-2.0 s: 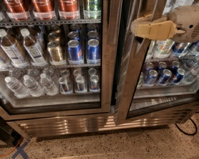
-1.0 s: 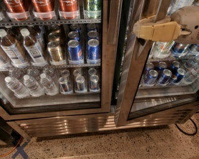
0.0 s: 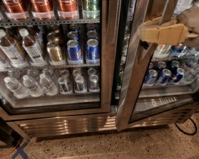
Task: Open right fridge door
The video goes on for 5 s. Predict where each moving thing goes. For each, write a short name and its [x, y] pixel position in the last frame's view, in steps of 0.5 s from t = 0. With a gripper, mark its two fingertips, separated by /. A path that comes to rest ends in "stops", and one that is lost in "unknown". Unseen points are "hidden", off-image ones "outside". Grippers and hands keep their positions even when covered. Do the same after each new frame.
steel-framed glass fridge door: [163, 61] [163, 62] [164, 62] [164, 63] [165, 64] [166, 65] [167, 66] [167, 66] [166, 65] stops
yellow robot gripper: [140, 28]/[138, 33] [141, 29]/[139, 34] [143, 29]/[142, 35] [146, 32]/[145, 37] [149, 34]/[148, 39] [152, 34]/[151, 40] [155, 35]/[154, 41] [154, 36]/[155, 43] [151, 36]/[155, 45] [150, 35]/[164, 54] [150, 33]/[173, 63]

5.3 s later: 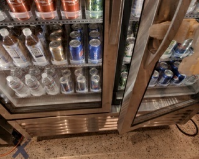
steel-framed glass fridge door: [165, 64] [165, 64] [165, 64] [165, 63] [165, 63] [165, 63] [165, 64] [166, 65] [167, 65] [167, 66] [169, 68]
yellow robot gripper: [150, 32]/[179, 68] [149, 32]/[176, 70] [148, 32]/[173, 69] [148, 31]/[171, 68] [148, 31]/[168, 68] [149, 32]/[168, 69] [150, 33]/[170, 70] [152, 34]/[173, 72] outside outside outside

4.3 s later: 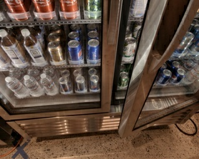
steel-framed glass fridge door: [167, 66] [168, 67] [169, 68] stops

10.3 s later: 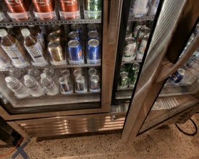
steel-framed glass fridge door: [170, 71] [170, 70] [170, 70] [171, 72] [171, 72] [172, 73] [173, 74] [172, 74] [173, 75] [174, 77] [175, 78]

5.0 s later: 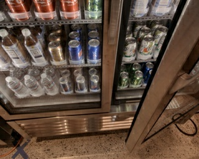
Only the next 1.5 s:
steel-framed glass fridge door: [175, 78] [176, 81] [178, 84] [180, 93]

